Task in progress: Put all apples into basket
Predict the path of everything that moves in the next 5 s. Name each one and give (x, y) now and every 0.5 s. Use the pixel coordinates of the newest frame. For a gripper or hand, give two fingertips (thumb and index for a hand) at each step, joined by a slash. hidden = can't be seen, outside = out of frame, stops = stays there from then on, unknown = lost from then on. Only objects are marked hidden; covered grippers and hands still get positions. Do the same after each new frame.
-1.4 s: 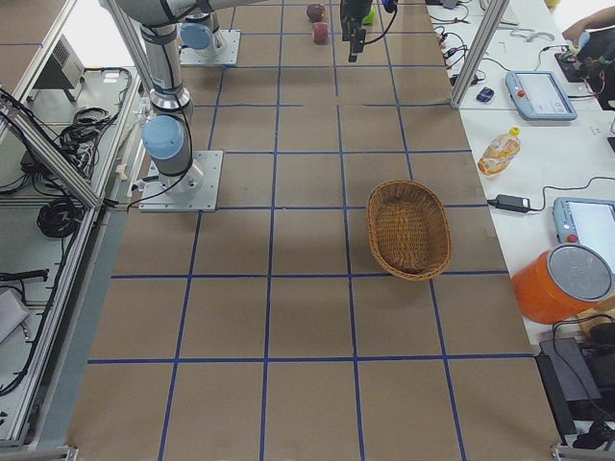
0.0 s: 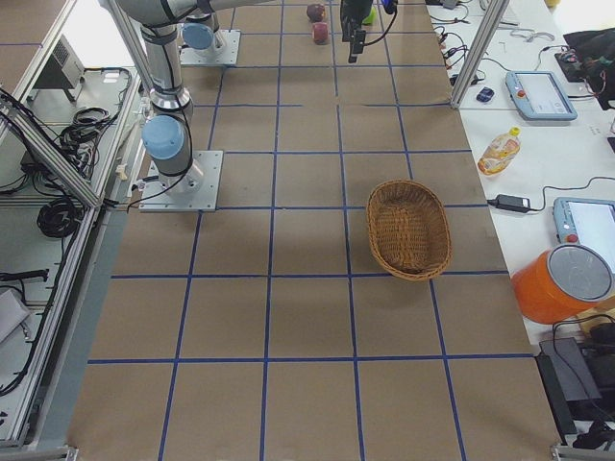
red apple: (320, 32) (320, 32) (320, 32) (320, 32) (320, 32) (320, 32) (320, 32) (322, 39) (326, 50) (330, 61) (332, 79)
robot's left gripper: outside outside outside outside outside/(333, 6) (327, 12)/(328, 21) (320, 26)/(321, 36) (319, 28)/(319, 38) (329, 28)/(331, 35) (326, 60)/(329, 69) (321, 90)/(327, 99)

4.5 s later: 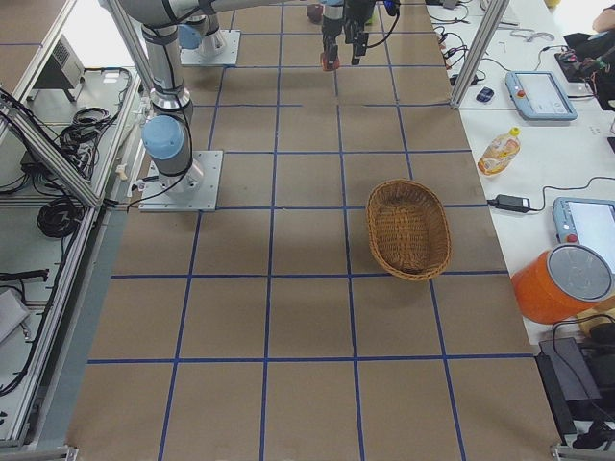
red apple: (330, 61) (332, 78) (334, 95) (335, 110) (334, 110) (333, 110) (336, 110) (352, 115) (369, 119) (383, 151) (395, 199)
green striped hat: hidden hidden hidden hidden hidden hidden hidden hidden (602, 27) (599, 21) (595, 11)
robot's left gripper: (326, 58)/(329, 67) (321, 89)/(327, 98) (324, 98)/(331, 107) (329, 90)/(339, 98) (343, 64)/(350, 71) (346, 24)/(348, 34) outside/(335, 9) outside/(321, 7) (324, 2)/(319, 10) (321, 6)/(316, 13) (319, 11)/(315, 18)
robot's right gripper: (349, 45)/(355, 64) (348, 47)/(354, 66) (350, 47)/(356, 67) (347, 60)/(350, 79) (341, 76)/(347, 94) (331, 87)/(339, 104) (326, 99)/(335, 114) (332, 104)/(339, 117) (356, 105)/(362, 120) (393, 146)/(400, 163) (396, 209)/(407, 227)

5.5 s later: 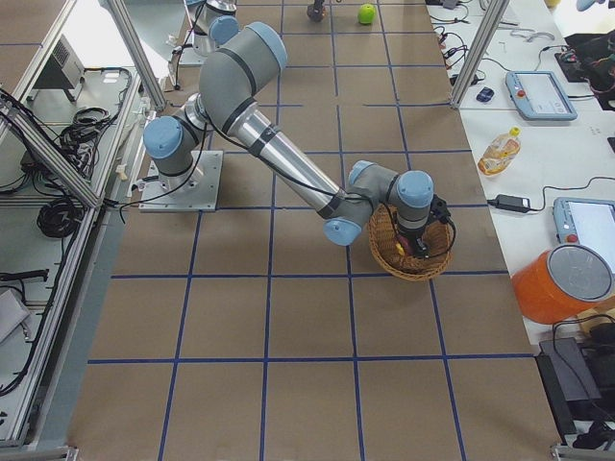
dark purple apple: (315, 12) (317, 12) (319, 12) hidden hidden (335, 54) (333, 68) (329, 96) (329, 103) stops
green striped hat: (591, 2) (551, 24) (520, 41) (515, 43) (510, 45) stops
human hand: outside outside (530, 36)/(522, 33) (540, 32)/(531, 30) (549, 29)/(540, 28) (550, 33)/(540, 29) stops
robot's left gripper: (320, 12)/(316, 19) (323, 12)/(318, 19) (323, 12)/(319, 19) (330, 2)/(328, 10) (343, 13)/(341, 23) (337, 39)/(338, 49) (335, 70)/(339, 77) (328, 90)/(331, 99) (336, 67)/(339, 77) (346, 26)/(349, 36) (354, 1)/(354, 12)
robot's right gripper: (403, 235)/(415, 255) (402, 226)/(417, 249) (393, 171)/(406, 195) (378, 111)/(386, 133) (370, 69)/(375, 87) (355, 55)/(360, 73) (353, 61)/(358, 78) (352, 67)/(356, 84) (352, 70)/(356, 87) (338, 66)/(340, 83) (329, 87)/(327, 102)

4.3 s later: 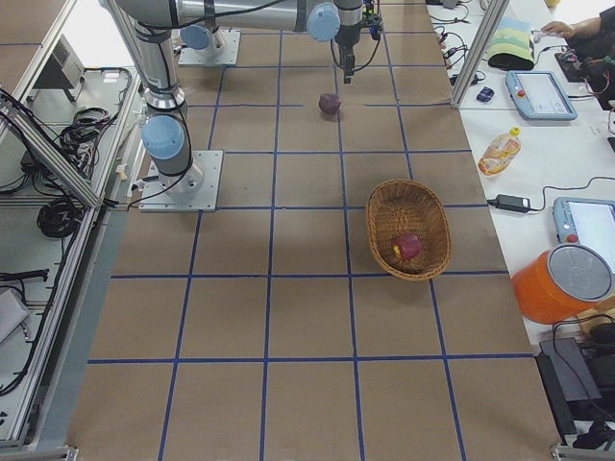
dark purple apple: (330, 104) (328, 103) (327, 102) (326, 102) (326, 102) (326, 102) (343, 116) (375, 142) (401, 168) (403, 188) (404, 209)
green apple: (366, 14) (366, 14) (366, 14) (366, 14) (365, 13) (364, 9) (358, 21) (349, 46) (340, 69) (336, 85) (331, 102)
human hand: (551, 35)/(541, 30) (551, 35)/(541, 30) (554, 33)/(546, 28) (558, 32)/(552, 25) (560, 31)/(554, 24) (560, 31)/(554, 24) (560, 31)/(555, 24) (561, 31)/(555, 24) (560, 32)/(554, 24) (556, 31)/(549, 25) (552, 31)/(544, 26)
robot's left gripper: (342, 40)/(346, 49) (350, 8)/(351, 18) outside/(365, 8) (365, 5)/(366, 15) (364, 11)/(367, 20) (364, 5)/(366, 13) (358, 9)/(362, 17) (349, 33)/(354, 40) (334, 71)/(341, 81) (320, 97)/(327, 108) (334, 85)/(339, 97)
robot's right gripper: (343, 66)/(347, 83) (332, 80)/(331, 96) (328, 90)/(325, 106) (331, 88)/(329, 105) (330, 94)/(329, 111) (328, 98)/(327, 115) (341, 96)/(341, 110) (387, 121)/(391, 136) (403, 178)/(413, 195) (401, 208)/(412, 231) (401, 163)/(415, 186)

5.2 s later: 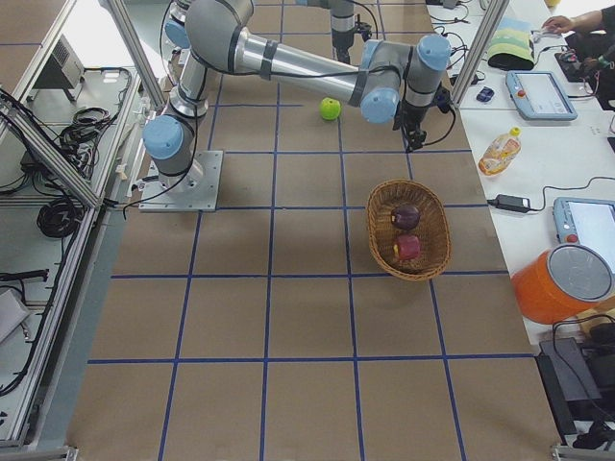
green apple: (330, 109) (330, 109) (330, 109) (330, 109) (336, 111) (363, 122) (390, 133) (400, 158) (409, 183) (418, 207) (418, 207)
human hand: (551, 31)/(542, 27) (548, 32)/(539, 29) (559, 28)/(550, 25) (566, 37)/(559, 33) (571, 44)/(565, 39) (571, 44)/(565, 39) (571, 44)/(565, 39) (570, 44)/(564, 39) (570, 44)/(564, 38) (571, 43)/(564, 37) (583, 34)/(578, 30)
robot's left gripper: (341, 70)/(344, 82) (343, 15)/(343, 26) outside outside outside outside outside stops
robot's right gripper: (396, 130)/(408, 152) (366, 79)/(367, 96) (344, 85)/(344, 100) (336, 97)/(335, 112) (331, 101)/(331, 116) (342, 100)/(343, 114) (386, 121)/(391, 137) (408, 174)/(418, 192) (400, 182)/(413, 203) (392, 160)/(406, 183) (369, 89)/(376, 112)

